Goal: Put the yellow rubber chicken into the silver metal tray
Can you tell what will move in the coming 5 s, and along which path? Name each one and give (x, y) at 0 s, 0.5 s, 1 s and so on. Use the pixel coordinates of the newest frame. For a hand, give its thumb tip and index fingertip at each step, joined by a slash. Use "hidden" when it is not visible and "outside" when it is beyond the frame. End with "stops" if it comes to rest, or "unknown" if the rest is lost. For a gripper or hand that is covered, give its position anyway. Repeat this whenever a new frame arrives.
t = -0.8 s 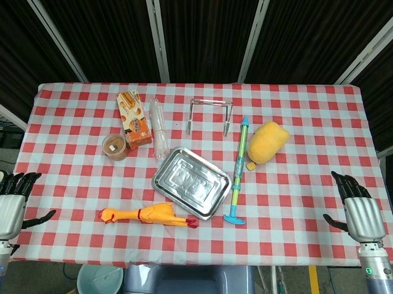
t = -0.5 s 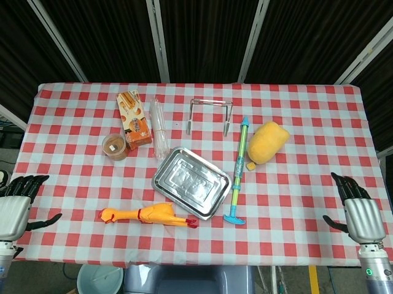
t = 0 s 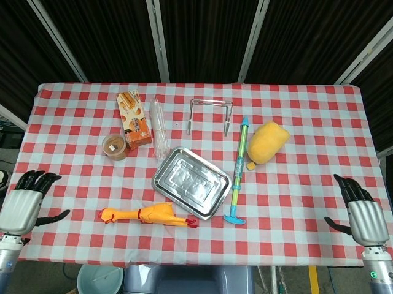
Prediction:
yellow rubber chicken: (150, 215) (150, 215) (150, 215) (150, 214) (150, 213) (151, 211) (158, 192) (184, 178) (211, 176) (221, 178) (221, 180)
left robot hand: (69, 211)/(61, 177) (101, 222)/(101, 191) (128, 223)/(130, 195) (138, 222)/(139, 199) (146, 220)/(147, 203) (148, 218)/(150, 200) (156, 199)/(159, 180) (181, 186)/(186, 166) (209, 184)/(216, 164) (221, 186)/(228, 167) (223, 191)/(229, 171)
right robot hand: (325, 217)/(334, 175) (321, 217)/(329, 175) (319, 219)/(327, 176) (322, 220)/(330, 177) (324, 219)/(333, 177) (315, 221)/(323, 176) (284, 227)/(281, 179) (252, 222)/(245, 174) (240, 212)/(235, 165) (237, 203)/(236, 157) (236, 194)/(237, 153)

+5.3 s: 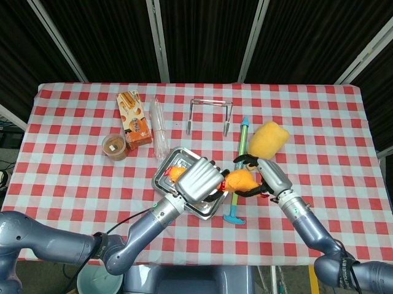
yellow rubber chicken: (220, 181) (220, 181) (222, 181) (222, 178) (222, 179) (221, 181) (219, 182) (214, 183) (198, 180) (194, 182) (192, 188)
left robot hand: (222, 192)/(228, 172) (222, 191)/(227, 171) (222, 190)/(229, 171) (222, 187)/(228, 168) (222, 188)/(228, 169) (222, 190)/(228, 171) (221, 192)/(227, 172) (213, 191)/(218, 172) (195, 188)/(196, 169) (190, 189)/(190, 167) (173, 193)/(175, 155)
right robot hand: (235, 192)/(234, 161) (236, 190)/(238, 167) (238, 190)/(239, 167) (242, 198)/(240, 160) (242, 195)/(238, 163) (241, 188)/(237, 168) (242, 192)/(238, 167) (256, 201)/(250, 156) (286, 190)/(287, 144) (289, 187)/(294, 140) (295, 185)/(302, 138)

